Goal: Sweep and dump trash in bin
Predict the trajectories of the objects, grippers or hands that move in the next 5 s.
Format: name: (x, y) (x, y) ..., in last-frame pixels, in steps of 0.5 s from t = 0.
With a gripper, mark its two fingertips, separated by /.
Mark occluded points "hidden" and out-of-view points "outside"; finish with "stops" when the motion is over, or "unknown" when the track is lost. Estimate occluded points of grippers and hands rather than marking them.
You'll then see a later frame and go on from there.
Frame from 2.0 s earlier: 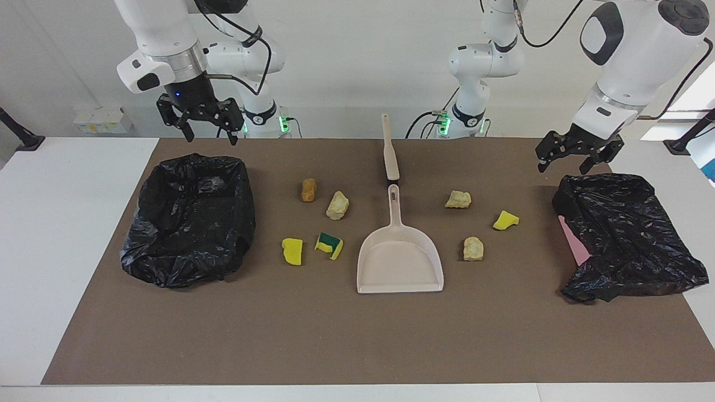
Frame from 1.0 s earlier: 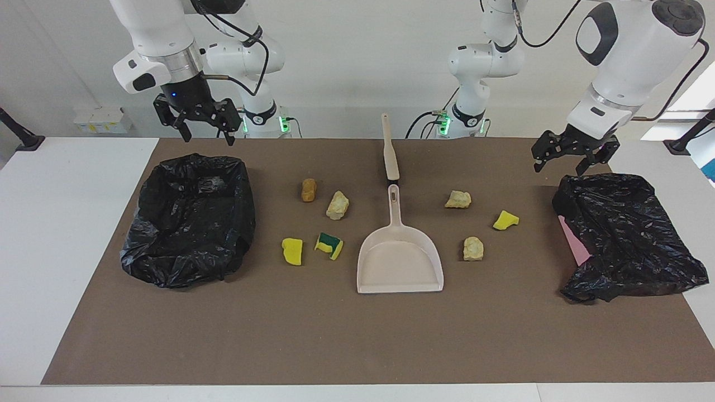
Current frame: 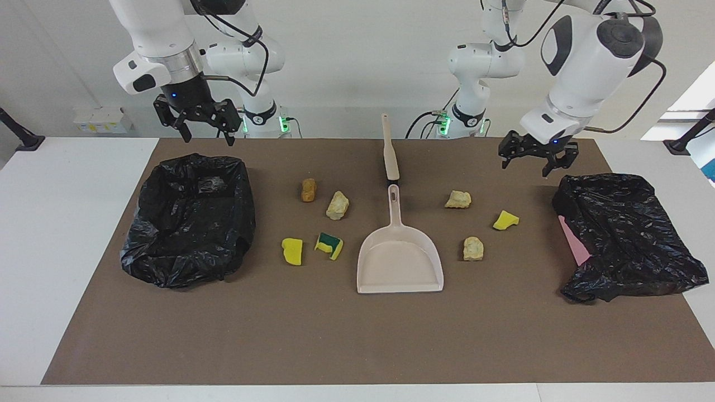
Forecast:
beige hand brush: (390, 153) (390, 153) (390, 153) (390, 153) hidden hidden (387, 154) hidden (435, 160) (448, 165) (477, 180)
robot's left gripper: (504, 166)/(541, 174) (447, 146)/(478, 157) (399, 132)/(426, 140) (375, 131)/(401, 137) (370, 134)/(395, 137) (374, 137)/(392, 138) (384, 140)/(391, 141) (396, 143)/(403, 141) (413, 141)/(419, 138) (439, 151)/(445, 148) (486, 173)/(493, 172)
robot's right gripper: (191, 140)/(230, 143) (226, 163)/(266, 164) (301, 196)/(338, 196) (360, 212)/(394, 212) (386, 219)/(417, 216) (381, 217)/(411, 215) (382, 206)/(409, 204) (382, 205)/(405, 203) (388, 204)/(398, 204) (388, 201)/(398, 200) (370, 204)/(379, 199)

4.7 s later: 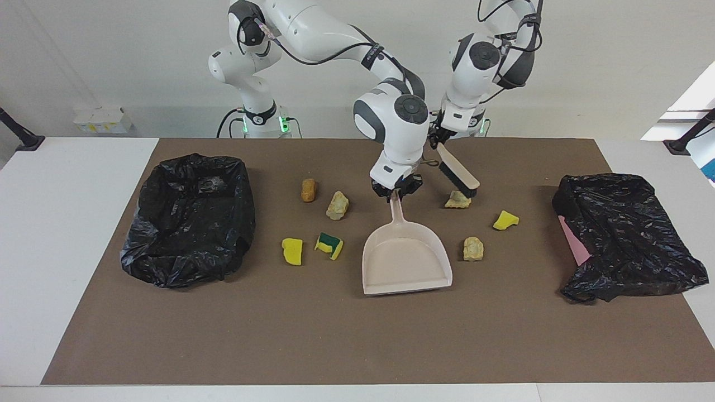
beige dustpan: (406, 252) (410, 249) (406, 242) (396, 234) (390, 228) stops
beige hand brush: (452, 166) (495, 191) (511, 206) (497, 209) (461, 205) (415, 199) (451, 217) (471, 236) (447, 231) (441, 214) (454, 201)
small yellow sponge piece: (506, 220) (506, 220) (503, 216) (488, 212) (449, 210) (399, 209) (399, 211) (399, 211) (397, 208) (394, 203) (393, 202)
golden-crusted bread chunk: (473, 249) (473, 249) (473, 249) (473, 249) (465, 251) (452, 254) (452, 254) (446, 249) (424, 235) (406, 221) (406, 220)
robot's left gripper: (461, 161)/(467, 159) (501, 185)/(509, 184) (509, 195)/(517, 194) (477, 188)/(485, 188) (453, 190)/(461, 192) (415, 177)/(423, 180) (454, 194)/(462, 196) (478, 220)/(487, 222) (442, 202)/(449, 206) (433, 186)/(441, 189) (460, 173)/(468, 172)
robot's right gripper: (382, 202)/(392, 199) (365, 205)/(373, 200) (350, 215)/(355, 207) (337, 219)/(339, 210) (335, 223)/(335, 214) stops

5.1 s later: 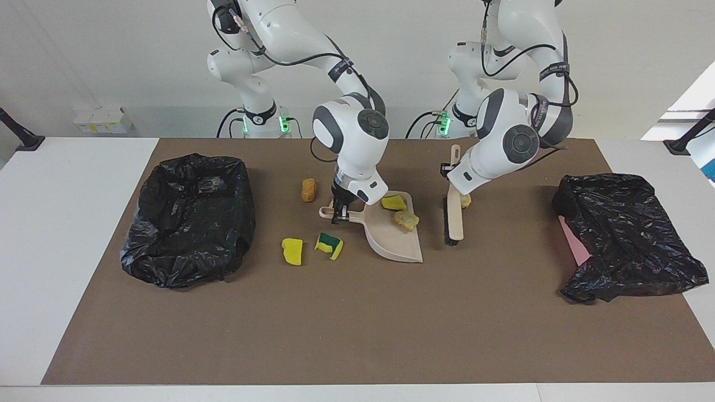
beige dustpan: (388, 226) (390, 222) (390, 222) (390, 222) (390, 222) (389, 222) (346, 219) (280, 215) (225, 212) (198, 202) (190, 192)
beige hand brush: (454, 201) (490, 186) (463, 189) (413, 180) (410, 180) (421, 173) (411, 166) (399, 164) (393, 164) stops
small yellow sponge piece: (393, 202) (393, 200) (393, 200) (380, 210) (377, 218) (376, 221) (333, 216) (269, 210) (215, 204) (189, 190) (189, 185)
pale bread chunk: (458, 200) (458, 200) (448, 203) (405, 210) (393, 212) (390, 214) (351, 210) (289, 206) (237, 203) (211, 191) (210, 195)
golden-crusted bread chunk: (406, 220) (406, 218) (406, 218) (394, 228) (392, 235) (391, 239) (348, 237) (281, 235) (219, 231) (187, 216) (179, 210)
robot's left gripper: (464, 171)/(472, 170) (476, 166)/(483, 164) (448, 171)/(455, 169) (400, 164)/(407, 164) (392, 161)/(399, 162) (410, 151)/(418, 150) (398, 145)/(406, 144) (388, 148)/(395, 147) (378, 149)/(401, 147) (406, 175)/(432, 169) (453, 197)/(483, 196)
robot's right gripper: (336, 224)/(335, 215) (338, 226)/(337, 218) (338, 227)/(337, 218) (338, 226)/(336, 218) (338, 226)/(336, 218) (336, 227)/(334, 218) (288, 219)/(289, 209) (203, 203)/(207, 193) (137, 180)/(146, 171) (132, 151)/(142, 143) (136, 139)/(146, 131)

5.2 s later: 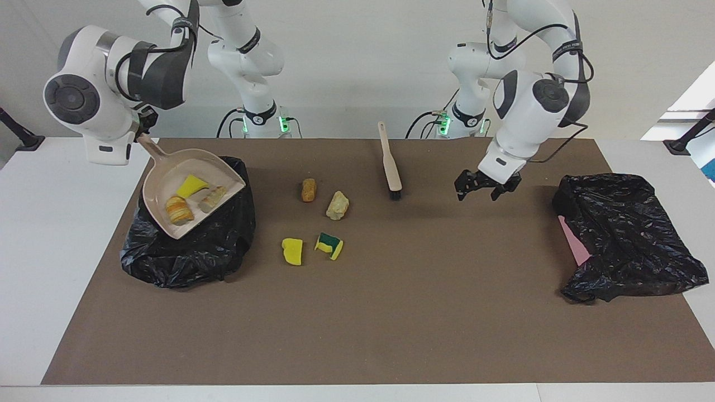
beige dustpan: (189, 189) (178, 184) (169, 180) (162, 181) (153, 186) (152, 187) (199, 207) (265, 235) (310, 246) (380, 257) (402, 261)
small yellow sponge piece: (191, 185) (186, 195) (179, 199) (174, 202) (185, 213) (191, 217) hidden (191, 217) stops
pale bread chunk: (212, 198) (213, 225) (212, 230) (212, 231) (212, 231) (212, 231) hidden (212, 231) stops
golden-crusted bread chunk: (179, 210) (190, 243) (192, 242) (192, 242) (192, 242) (192, 242) hidden (192, 242) stops
robot's left gripper: (472, 200)/(503, 200) (524, 191)/(560, 193) (545, 168)/(582, 168) (543, 161)/(581, 161) stops
robot's right gripper: (134, 137)/(144, 130) (124, 128)/(136, 121) (113, 121)/(126, 115) (98, 122)/(112, 115) (91, 129)/(104, 121) (86, 121)/(99, 114) (149, 143)/(162, 138) (233, 168)/(245, 166) (308, 190)/(320, 189) (370, 201)/(382, 200) (396, 211)/(406, 211)

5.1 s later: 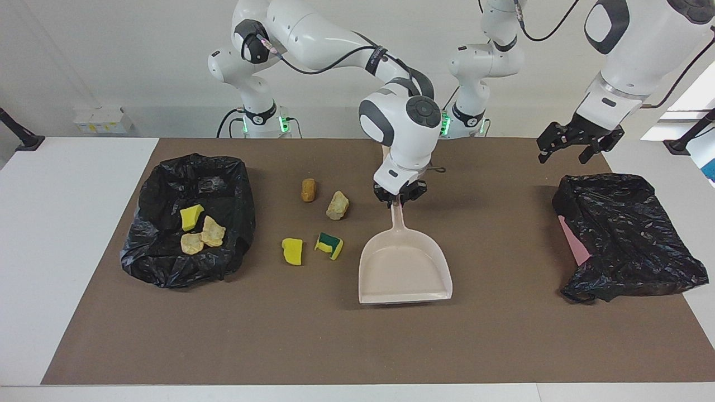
beige dustpan: (404, 261) (413, 265) (414, 267) (414, 267) (414, 267) (414, 267) (414, 267) (414, 267) (414, 267) (415, 268) (419, 272)
beige hand brush: (390, 164) (390, 164) (390, 164) hidden (390, 164) (390, 164) (390, 164) (390, 164) (390, 164) (385, 164) (352, 163)
robot's left gripper: (544, 161)/(581, 161) (544, 161)/(581, 161) (544, 161)/(581, 161) (544, 161)/(581, 161) (550, 149)/(589, 150) (518, 164)/(557, 170) (457, 183)/(493, 190) (415, 204)/(447, 208) (393, 213)/(424, 216) (397, 218)/(414, 219) (411, 220)/(422, 221)
robot's right gripper: (398, 211)/(408, 211) (400, 213)/(410, 212) (394, 216)/(415, 215) (380, 197)/(412, 195) (376, 158)/(405, 156) (372, 145)/(398, 142) (373, 143)/(398, 140) (374, 143)/(395, 141) (381, 142)/(389, 141) (382, 141)/(389, 140) (353, 135)/(360, 137)

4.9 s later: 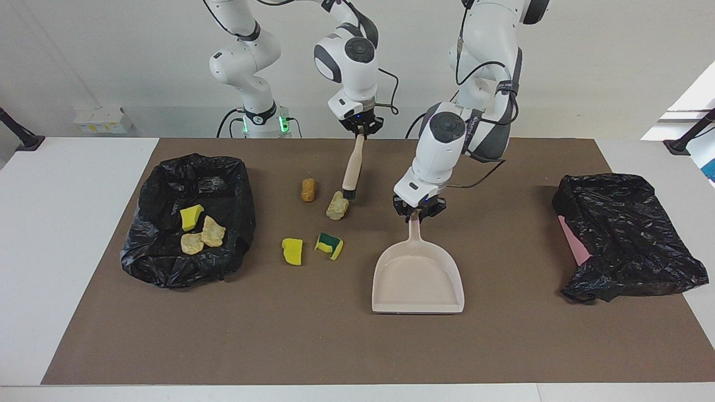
beige dustpan: (418, 272) (423, 268) (434, 246) (445, 226) (436, 219) (396, 199) (395, 201) (395, 203) (397, 214) (400, 219) (401, 223)
beige hand brush: (354, 163) (335, 160) (317, 167) (304, 177) (308, 182) (338, 197) (366, 183) (366, 187) (320, 224) (297, 238) (288, 250)
orange-brown nugget: (308, 190) (308, 190) (308, 190) (308, 190) (312, 192) (342, 209) (377, 201) (380, 204) (385, 215) (388, 220) (390, 227)
pale bread chunk: (337, 205) (337, 205) (337, 205) (337, 205) (339, 206) (358, 206) (394, 192) (395, 194) (395, 203) (397, 207) (397, 211)
robot's left gripper: (408, 221)/(418, 222) (442, 200)/(453, 204) (488, 201)/(497, 209) (494, 201)/(498, 210) (463, 197)/(465, 205) (443, 192)/(443, 200) (441, 193)/(442, 201) (441, 193)/(442, 202) stops
robot's right gripper: (358, 137)/(365, 138) (327, 135)/(333, 138) (317, 140)/(323, 144) (325, 153)/(330, 157) (339, 167)/(345, 171) (353, 169)/(360, 172) (371, 154)/(378, 154) (362, 159)/(369, 159) (322, 191)/(331, 192) (274, 211)/(282, 212) (282, 214)/(290, 213)

